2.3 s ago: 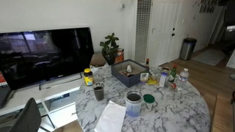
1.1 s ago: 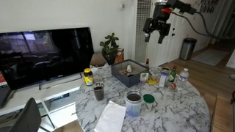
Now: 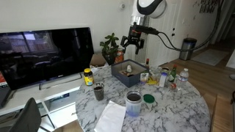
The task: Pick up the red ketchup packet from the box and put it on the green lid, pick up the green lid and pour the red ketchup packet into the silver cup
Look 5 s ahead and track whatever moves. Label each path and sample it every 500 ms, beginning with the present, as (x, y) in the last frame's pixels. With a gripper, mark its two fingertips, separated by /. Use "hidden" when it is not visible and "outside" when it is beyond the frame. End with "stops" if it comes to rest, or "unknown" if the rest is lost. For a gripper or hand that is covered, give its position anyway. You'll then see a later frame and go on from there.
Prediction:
gripper: (136, 54)/(125, 53) (136, 58)/(126, 58) (132, 65)/(123, 65) (131, 66)/(122, 66) (132, 68)/(124, 68) (131, 70)/(124, 71) (130, 72)/(123, 73) (127, 72)/(124, 73) (127, 72)/(124, 73) (126, 71)/(125, 71) (126, 69)/(126, 69)

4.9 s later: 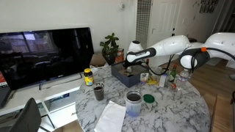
red ketchup packet: (125, 70) (125, 64) (128, 63) (129, 64) (129, 62) (134, 63) (140, 65) (144, 68) (147, 75) (151, 81) (154, 87)
gripper: (126, 69)/(126, 69) (126, 63)/(126, 63) (129, 64)/(129, 64) (130, 65)/(129, 65) (129, 62)/(129, 62) (136, 61)/(136, 61) (145, 66)/(145, 66) (145, 66)/(145, 65) (149, 72)/(149, 72) (153, 81)/(153, 81) (155, 86)/(155, 86)

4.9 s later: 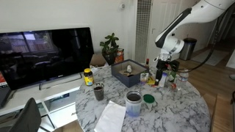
red ketchup packet: (155, 86) (150, 90) (150, 95) (151, 100) (151, 100) (151, 100) (151, 100) (151, 98) (151, 94) (150, 90) (151, 85)
green round lid: (149, 98) (149, 98) (149, 98) (149, 98) (149, 98) (149, 98) (149, 98) (148, 97) (148, 95) (147, 91) (148, 87)
gripper: (156, 85)/(156, 85) (151, 89)/(151, 89) (151, 95)/(151, 95) (152, 98)/(151, 98) (153, 94)/(149, 96) (153, 93)/(149, 95) (152, 95)/(149, 96) (151, 95)/(150, 95) (150, 95)/(150, 95) (150, 90)/(150, 90) (152, 81)/(152, 82)

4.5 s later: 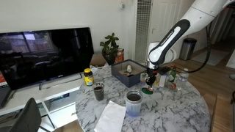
red ketchup packet: (150, 89) (151, 85) (150, 81) (145, 80) (141, 84) (134, 87) (129, 89) (129, 90) (129, 91) (130, 90) hidden
green round lid: (147, 91) (149, 87) (148, 83) (142, 83) (138, 87) (131, 89) (126, 91) stops
gripper: (150, 89)/(150, 89) (152, 81)/(152, 81) (151, 80)/(151, 80) (145, 79)/(145, 79) (141, 83)/(141, 83) (134, 86)/(134, 86) (128, 87)/(128, 88) (128, 89)/(128, 89) (128, 90)/(127, 90) (127, 90)/(127, 90) (126, 88)/(126, 88)

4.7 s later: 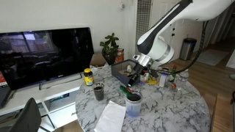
green round lid: (126, 91) (127, 91) (128, 90) (131, 89) (138, 88) (145, 87) (151, 89) (153, 93) (149, 94) (149, 97) (148, 99)
gripper: (127, 89)/(127, 89) (126, 87)/(125, 87) (126, 86)/(126, 86) (126, 86)/(126, 86) (130, 84)/(130, 84) (143, 82)/(142, 82) (155, 88)/(155, 88) (154, 91)/(154, 91) (152, 91)/(152, 91) (151, 93)/(151, 94) (151, 88)/(148, 92)

